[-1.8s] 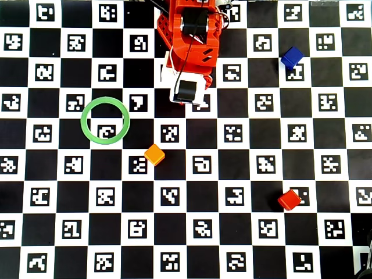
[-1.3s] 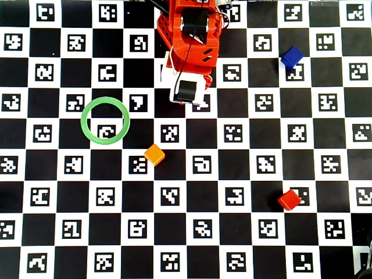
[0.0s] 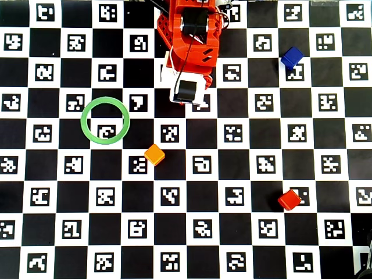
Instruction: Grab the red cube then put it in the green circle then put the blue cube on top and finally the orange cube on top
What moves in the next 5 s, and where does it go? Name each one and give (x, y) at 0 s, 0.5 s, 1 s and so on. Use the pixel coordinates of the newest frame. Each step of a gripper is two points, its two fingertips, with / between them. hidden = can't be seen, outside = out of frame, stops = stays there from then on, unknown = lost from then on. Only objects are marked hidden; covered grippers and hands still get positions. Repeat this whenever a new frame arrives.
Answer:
red robot gripper: (181, 102)/(184, 103) (181, 103)/(184, 103) (181, 103)/(184, 103) (181, 106)/(185, 106) (182, 111)/(187, 111) (190, 116)/(197, 118) (225, 122)/(241, 135) (260, 129)/(285, 151) (292, 145)/(323, 173) (299, 184)/(332, 216) (289, 190)/(320, 224)

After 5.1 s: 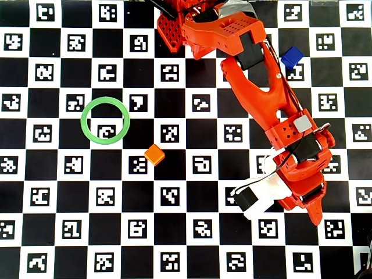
red cube: (289, 200) (289, 200) (289, 200) (289, 200) (288, 198) (288, 195) (259, 187) (183, 163) hidden hidden (108, 118)
red robot gripper: (287, 191)/(317, 226) (285, 191)/(316, 225) (285, 192)/(317, 226) (283, 190)/(306, 219) (283, 189)/(299, 211) (282, 189)/(295, 206) (256, 180)/(267, 198) (174, 148)/(179, 167) (133, 121)/(135, 139) (108, 106)/(110, 125) (107, 109)/(110, 129)

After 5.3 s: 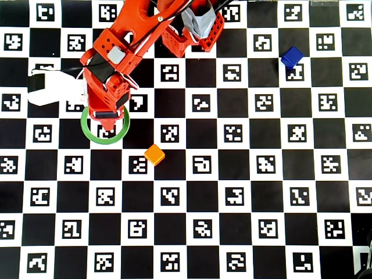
red robot gripper: (105, 110)/(108, 130) (105, 110)/(108, 130) (103, 110)/(106, 131) (102, 110)/(104, 133) (102, 110)/(104, 136) (103, 108)/(104, 139) (103, 107)/(105, 141) (121, 107)/(120, 143) (153, 102)/(155, 138) (207, 89)/(218, 124) (262, 76)/(281, 109)

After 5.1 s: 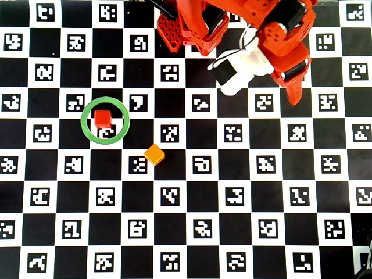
blue cube: hidden (292, 58) (292, 58) (292, 58) (292, 58) (292, 58) (292, 58) (292, 58) (291, 58) (288, 66) (282, 84)
red robot gripper: (273, 73)/(294, 106) (297, 55)/(330, 83) (291, 54)/(320, 81) (286, 53)/(312, 78) (286, 52)/(311, 76) (285, 50)/(311, 73) (285, 51)/(309, 73) (285, 52)/(304, 70) (285, 52)/(300, 68) (282, 60)/(297, 75) (277, 78)/(293, 94)

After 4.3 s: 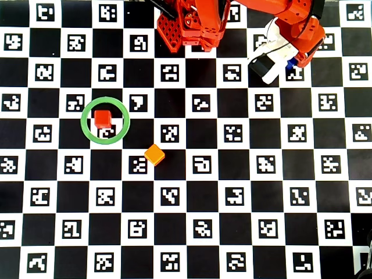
blue cube: (290, 59) (284, 77) (259, 97) (208, 120) (173, 120) hidden (101, 117) (91, 117) (85, 116) (91, 117) (96, 117)
red robot gripper: (285, 53)/(298, 67) (279, 71)/(294, 86) (255, 91)/(269, 109) (204, 112)/(214, 133) (171, 112)/(179, 132) (130, 109)/(133, 131) (101, 109)/(98, 131) (92, 108)/(89, 130) (86, 108)/(83, 130) (91, 108)/(90, 130) (95, 108)/(94, 131)

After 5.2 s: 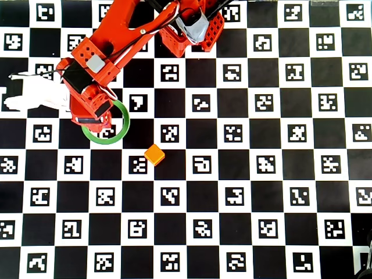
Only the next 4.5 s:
red robot gripper: (97, 108)/(96, 132) (99, 108)/(98, 132) (100, 107)/(99, 131) (100, 107)/(99, 131) (100, 107)/(100, 135) (101, 106)/(102, 138) (100, 105)/(101, 137) (120, 113)/(121, 145) (148, 122)/(142, 153) (172, 132)/(160, 161)

